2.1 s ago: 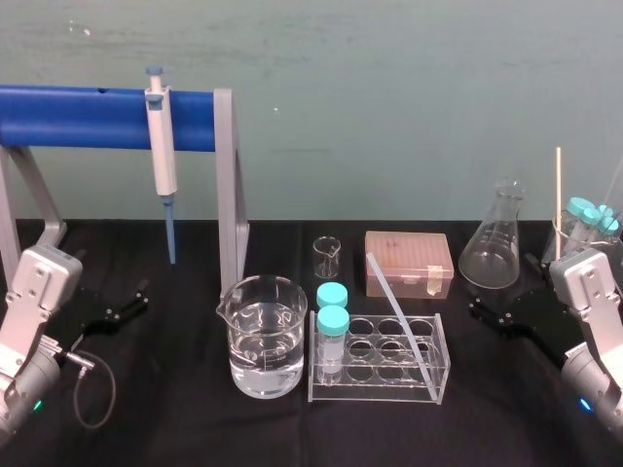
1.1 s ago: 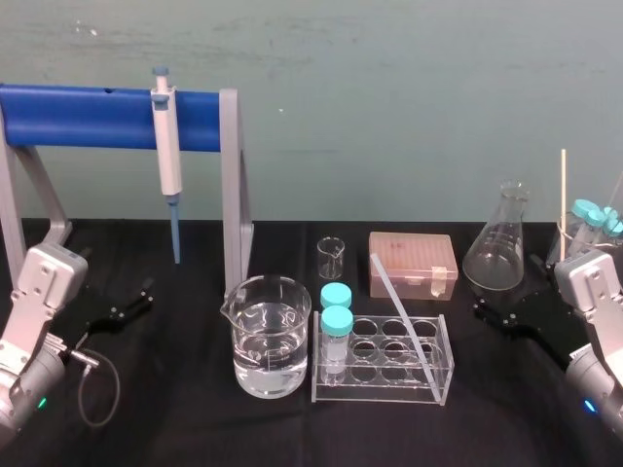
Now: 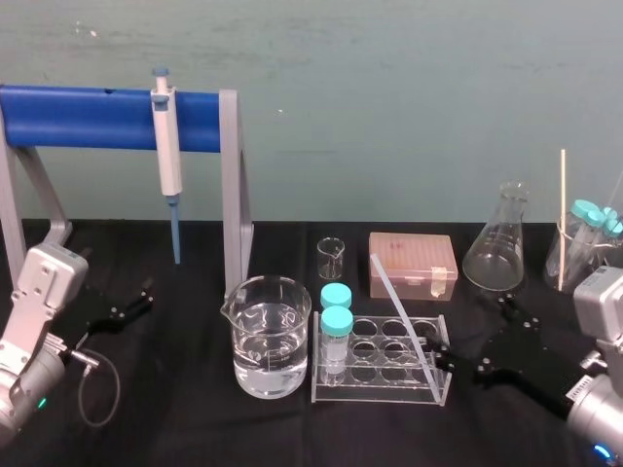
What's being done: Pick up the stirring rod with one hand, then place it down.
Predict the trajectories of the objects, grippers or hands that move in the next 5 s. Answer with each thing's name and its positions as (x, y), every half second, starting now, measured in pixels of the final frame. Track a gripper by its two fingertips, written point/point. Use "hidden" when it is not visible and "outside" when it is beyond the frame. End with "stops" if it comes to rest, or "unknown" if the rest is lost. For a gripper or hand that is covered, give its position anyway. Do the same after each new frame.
translucent white stirring rod: (404, 327) (404, 327) (404, 327) (404, 327) (404, 327) (404, 327) (404, 319) (410, 309) (426, 290) (444, 249) (465, 203)
robot's right gripper: (424, 333)/(471, 295) (381, 318)/(424, 278) (362, 315)/(404, 277) (363, 316)/(404, 277) (370, 308)/(395, 283) (382, 300)/(389, 293) (385, 298)/(389, 295) (395, 278)/(399, 275) (415, 272)/(419, 269) (445, 205)/(449, 202) (461, 175)/(466, 172)

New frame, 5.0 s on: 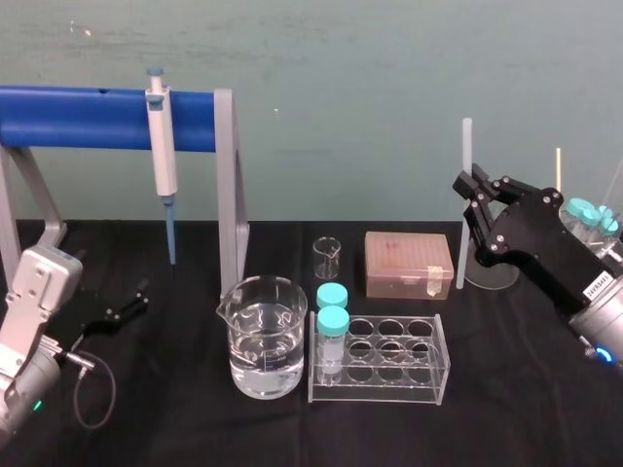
translucent white stirring rod: (465, 203) (460, 208) (458, 214) (459, 217) (459, 219) (457, 221) (455, 223) (454, 224) (454, 225) (453, 238) (454, 270)
robot's right gripper: (461, 175)/(466, 172) (454, 180)/(459, 177) (452, 187)/(457, 183) (452, 189)/(457, 185) (449, 190)/(454, 187) (447, 191)/(451, 188) (446, 194)/(450, 190) (443, 195)/(448, 191) (442, 195)/(447, 192) (448, 210)/(451, 206) (448, 240)/(451, 237)

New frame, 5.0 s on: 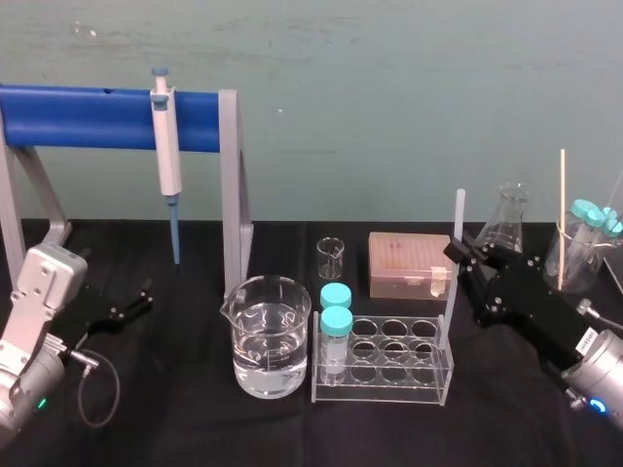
translucent white stirring rod: (454, 270) (444, 283) (433, 286) (422, 292) (417, 306) (416, 315) (411, 318) (406, 327) stops
robot's right gripper: (448, 240)/(451, 237) (436, 255)/(440, 251) (426, 257)/(430, 253) (418, 263)/(421, 260) (412, 280)/(415, 277) (410, 289)/(413, 286) (404, 289)/(415, 279) (393, 295)/(423, 270) (424, 261)/(472, 233) (479, 281)/(534, 273) (480, 282)/(534, 274)

